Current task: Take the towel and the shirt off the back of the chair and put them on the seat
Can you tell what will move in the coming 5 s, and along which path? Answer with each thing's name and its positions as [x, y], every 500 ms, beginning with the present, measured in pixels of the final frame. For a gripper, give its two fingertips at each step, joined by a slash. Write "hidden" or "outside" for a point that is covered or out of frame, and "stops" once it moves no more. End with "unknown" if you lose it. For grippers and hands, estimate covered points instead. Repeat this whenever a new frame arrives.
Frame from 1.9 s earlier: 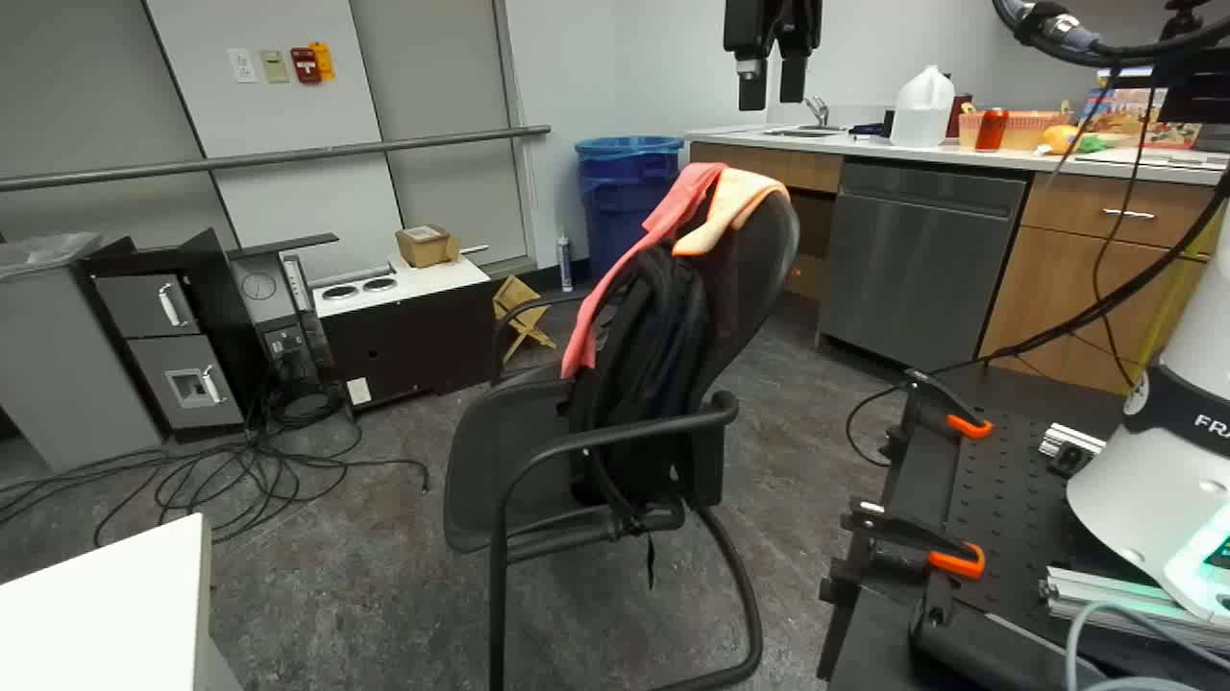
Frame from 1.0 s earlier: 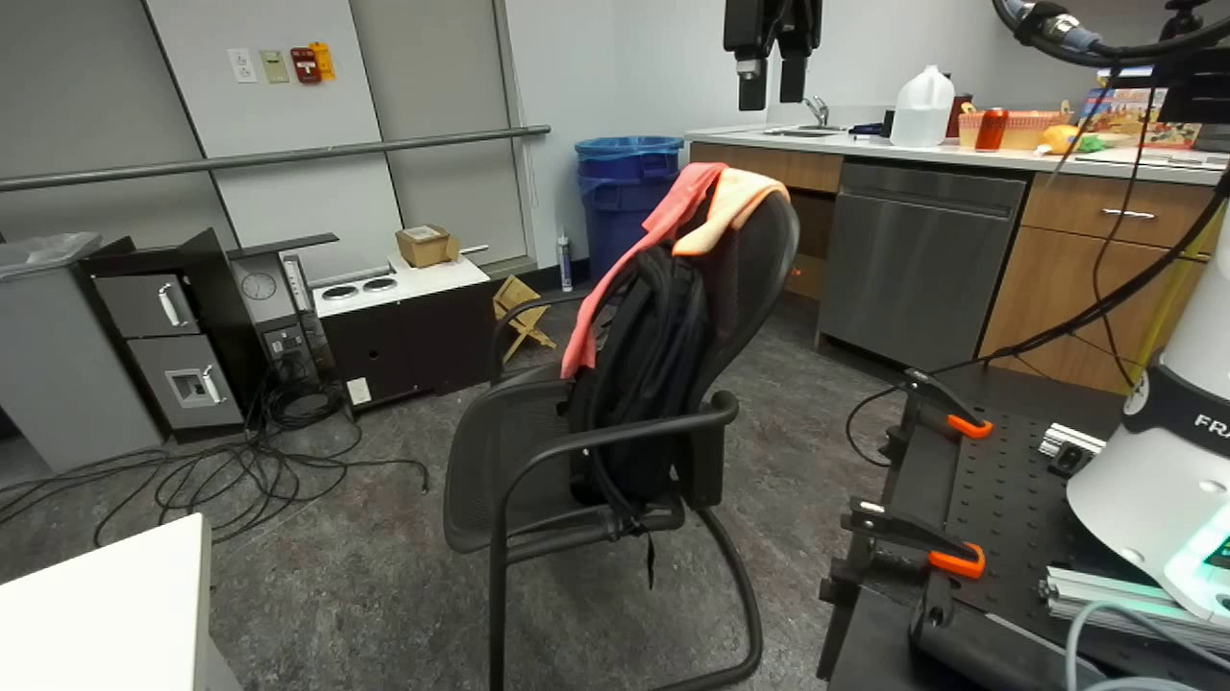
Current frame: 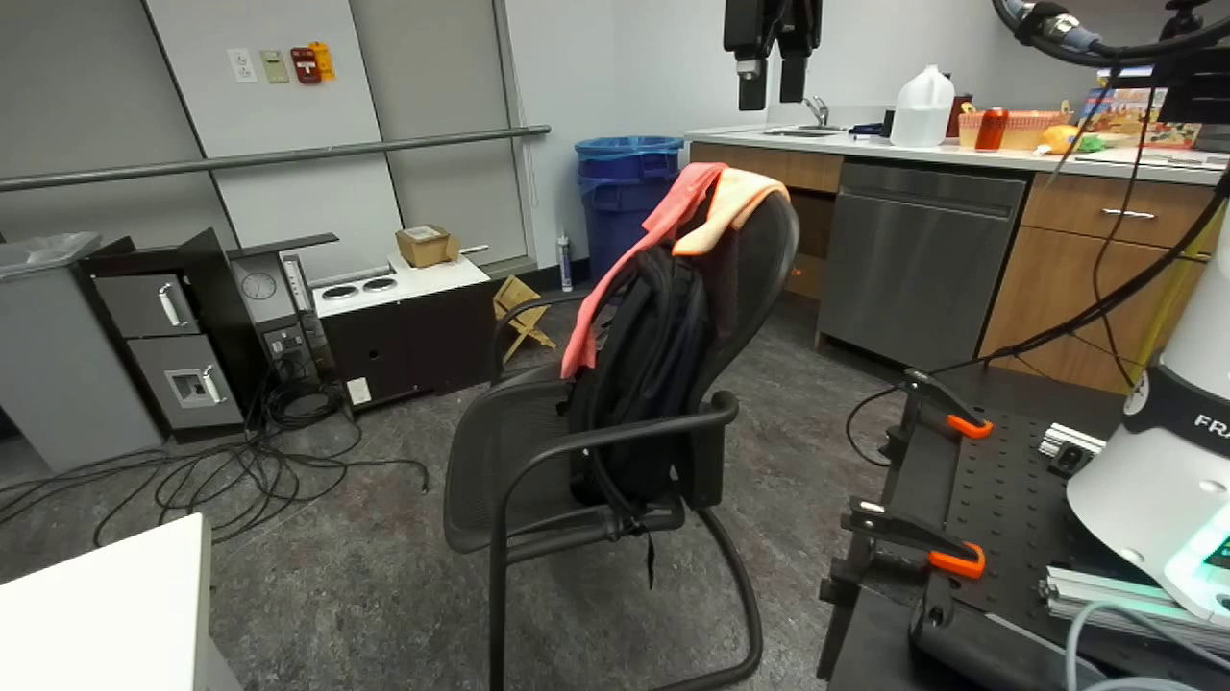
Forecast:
gripper: [789, 100]/[753, 109] [789, 100]/[753, 109] [789, 100]/[753, 109] [764, 50]/[723, 55] outside [728, 7]/[685, 12] [735, 93]/[698, 109] [728, 128]/[696, 154] [725, 126]/[692, 153] [729, 131]/[699, 161] [728, 165]/[706, 196]

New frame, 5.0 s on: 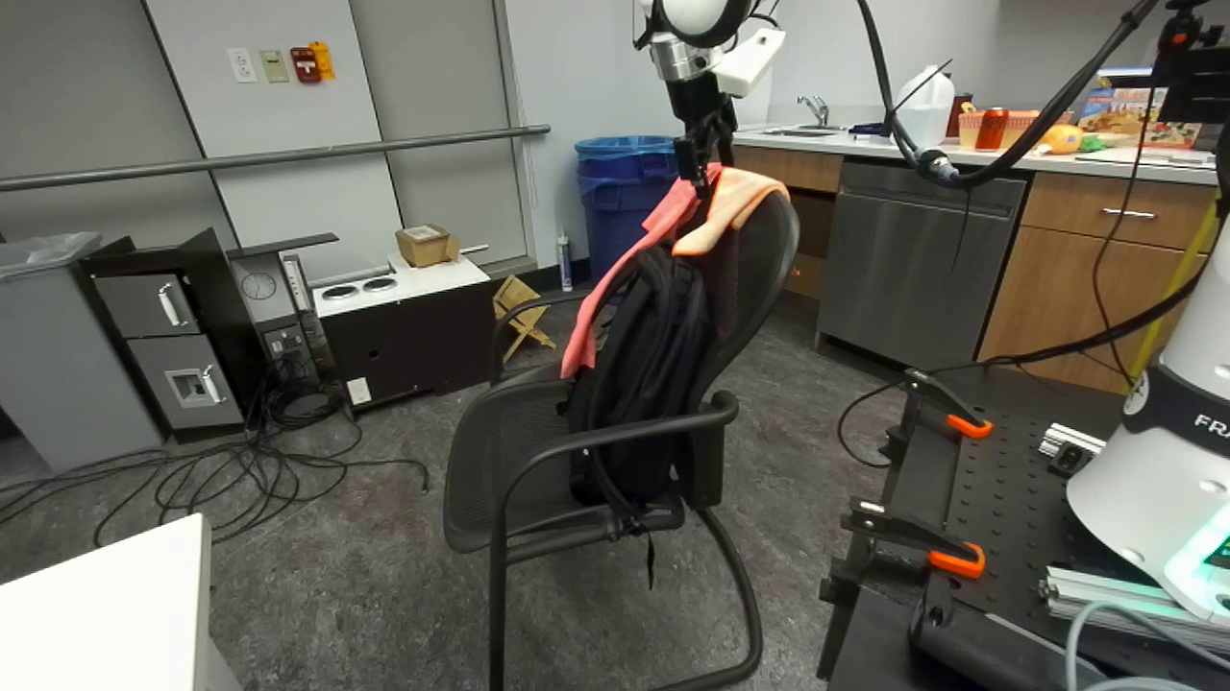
light orange towel: [734, 205] [734, 205] [734, 205] [734, 204] [728, 197] [681, 186] [567, 186] [576, 261] [538, 436] [530, 463] [530, 463]
gripper: [728, 165]/[706, 196] [734, 186]/[719, 220] [721, 202]/[713, 230] [715, 216]/[713, 223] [694, 185]/[694, 186] [633, 134]/[633, 135] [569, 100]/[568, 100] [554, 115]/[548, 119] [600, 145]/[573, 166] [643, 141]/[610, 172] [680, 151]/[658, 188]

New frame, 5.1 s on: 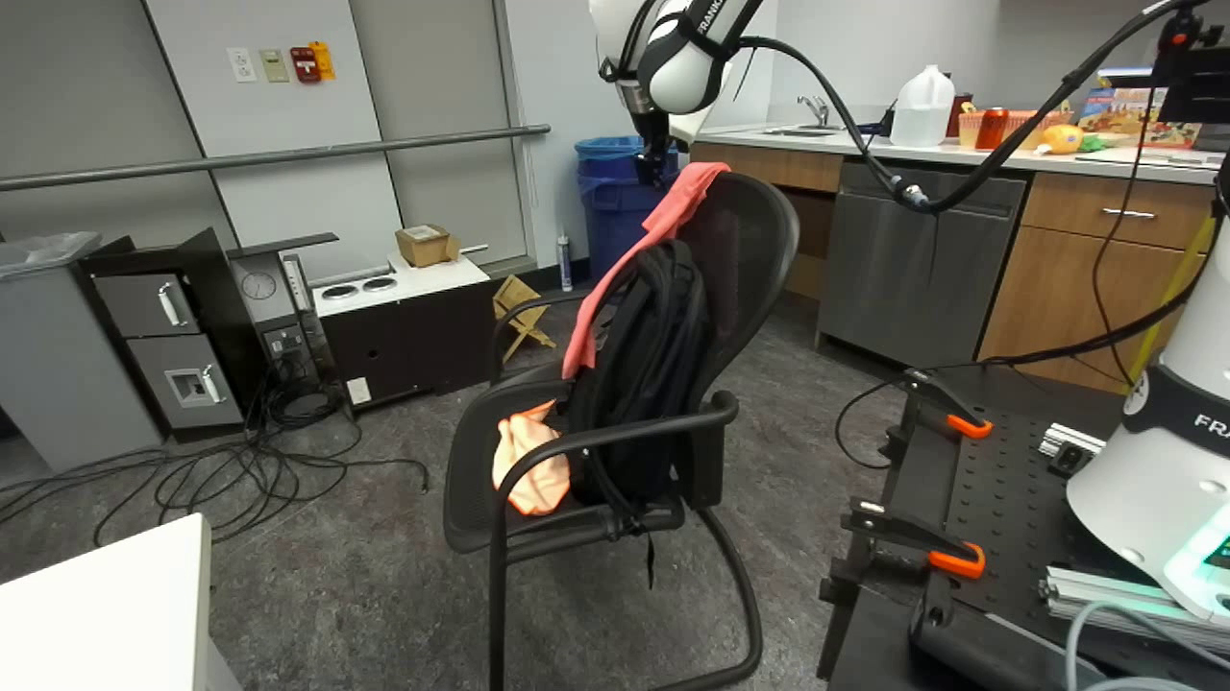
coral pink shirt: [646, 246] [646, 246] [646, 246] [646, 244] [640, 232] [636, 198] [591, 187] [534, 209] [528, 260] [520, 380] [512, 417]
gripper: [683, 151]/[662, 189] [689, 151]/[679, 193] [701, 168]/[695, 209] [699, 177]/[695, 196] [679, 153]/[677, 157] [636, 97]/[633, 100] [573, 65]/[569, 68] [531, 69]/[526, 71] [524, 86]/[513, 91] [570, 103]/[532, 119] [614, 120]/[570, 141]

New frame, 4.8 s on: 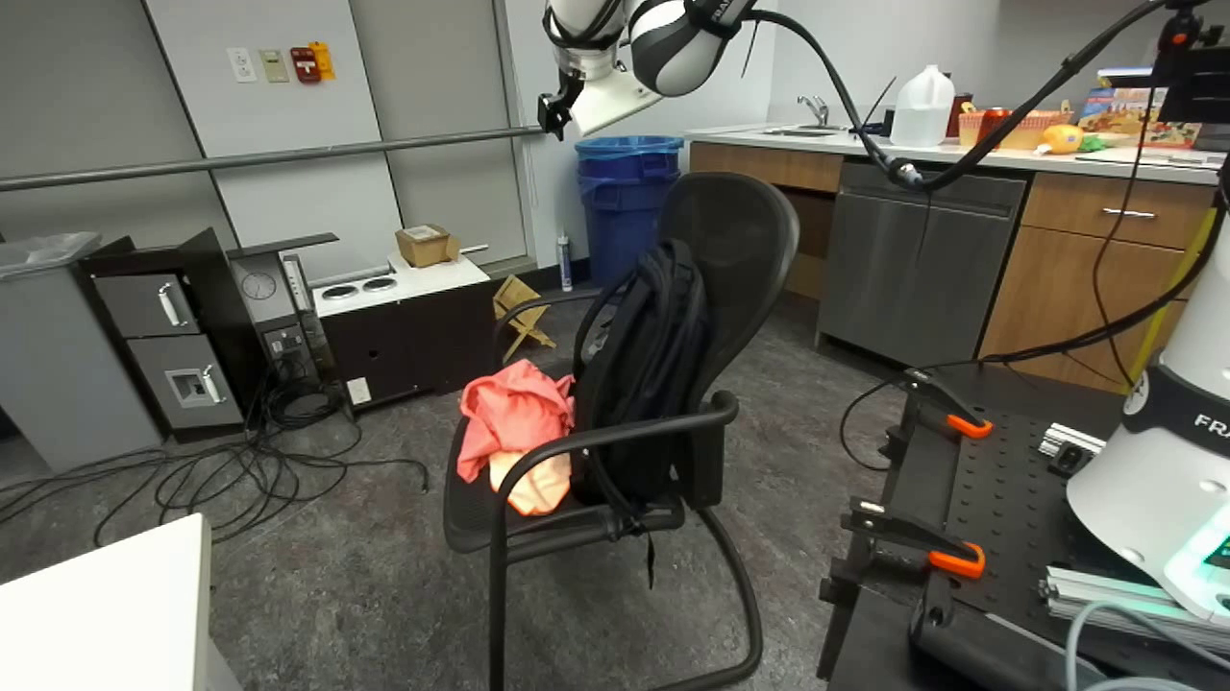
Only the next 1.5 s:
gripper: [604, 113]/[559, 134] [607, 135]/[561, 150] [603, 138]/[555, 144] [622, 124]/[574, 131]

